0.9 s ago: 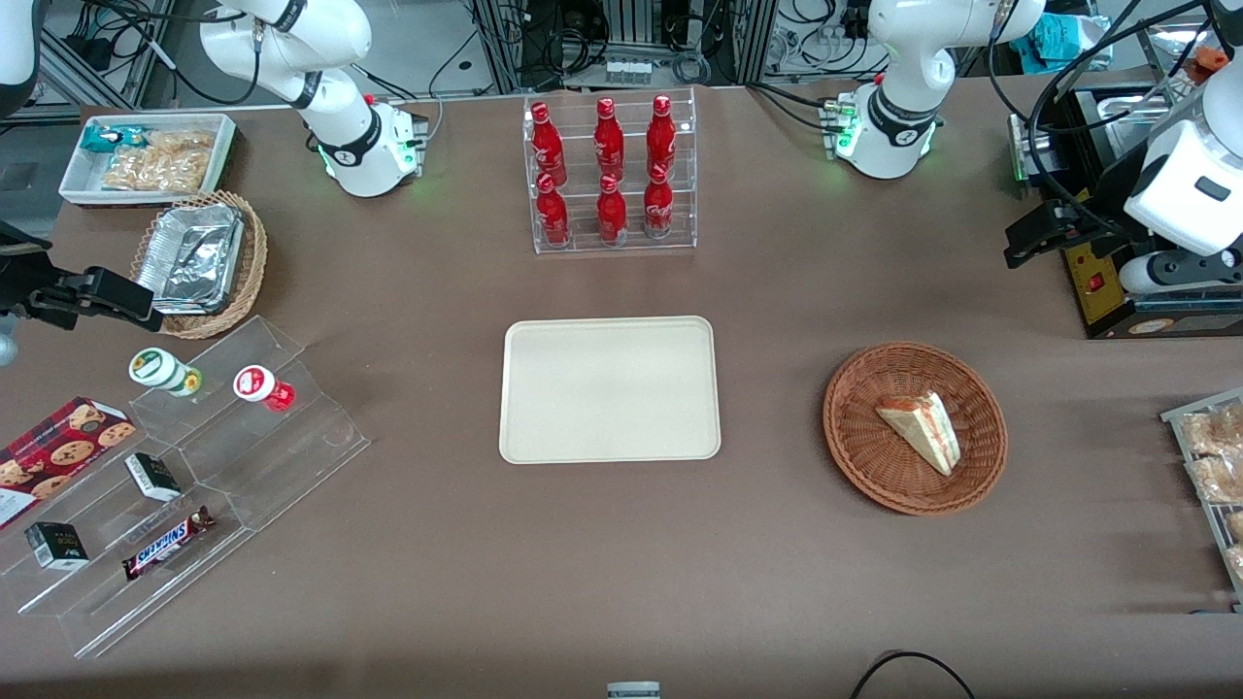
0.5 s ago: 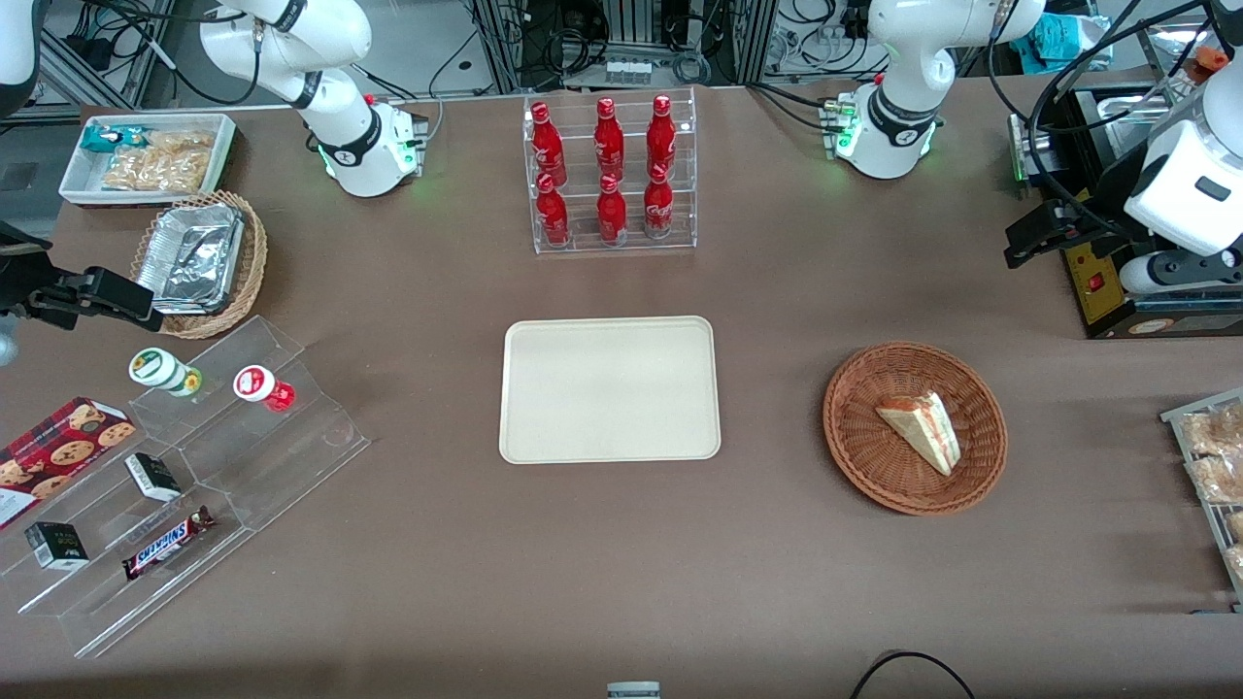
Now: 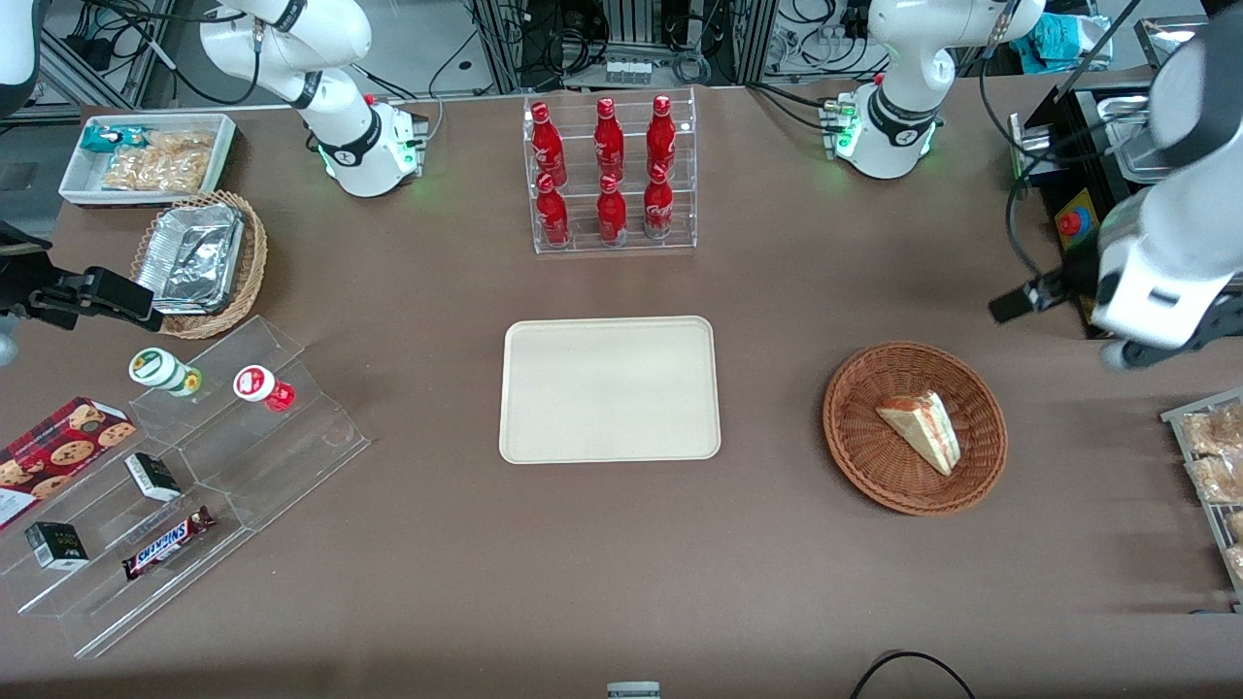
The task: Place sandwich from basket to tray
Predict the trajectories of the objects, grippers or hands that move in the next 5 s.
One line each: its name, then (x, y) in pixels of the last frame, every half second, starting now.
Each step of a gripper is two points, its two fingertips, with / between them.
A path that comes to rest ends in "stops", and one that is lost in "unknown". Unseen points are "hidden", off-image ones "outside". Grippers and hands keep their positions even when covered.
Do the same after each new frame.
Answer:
triangular sandwich: (923, 429) (923, 429) (923, 429) (911, 428) (844, 420) (777, 413) (685, 400) (623, 391) stops
gripper: (997, 315)/(1063, 286) (935, 393)/(985, 361) (910, 426)/(952, 392) (907, 434)/(937, 405) (910, 429)/(922, 417) (795, 395)/(810, 387) (656, 371)/(672, 366) (609, 369)/(624, 367) (603, 372)/(629, 370) (646, 373)/(707, 364) (798, 351)/(866, 343)

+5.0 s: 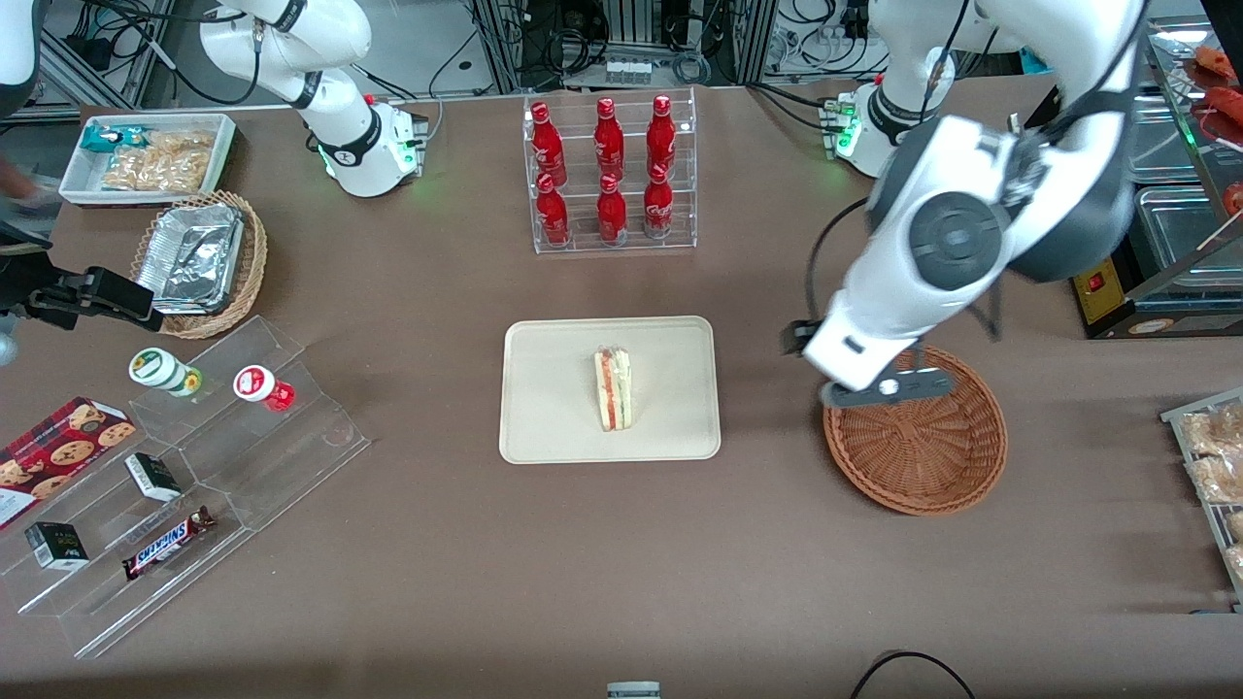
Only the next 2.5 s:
gripper: (807, 349)/(875, 340) (932, 322)/(1004, 309) (971, 292)/(1048, 278) (985, 279)/(1064, 264) (995, 278)/(1073, 263) (1021, 260)/(1097, 242)

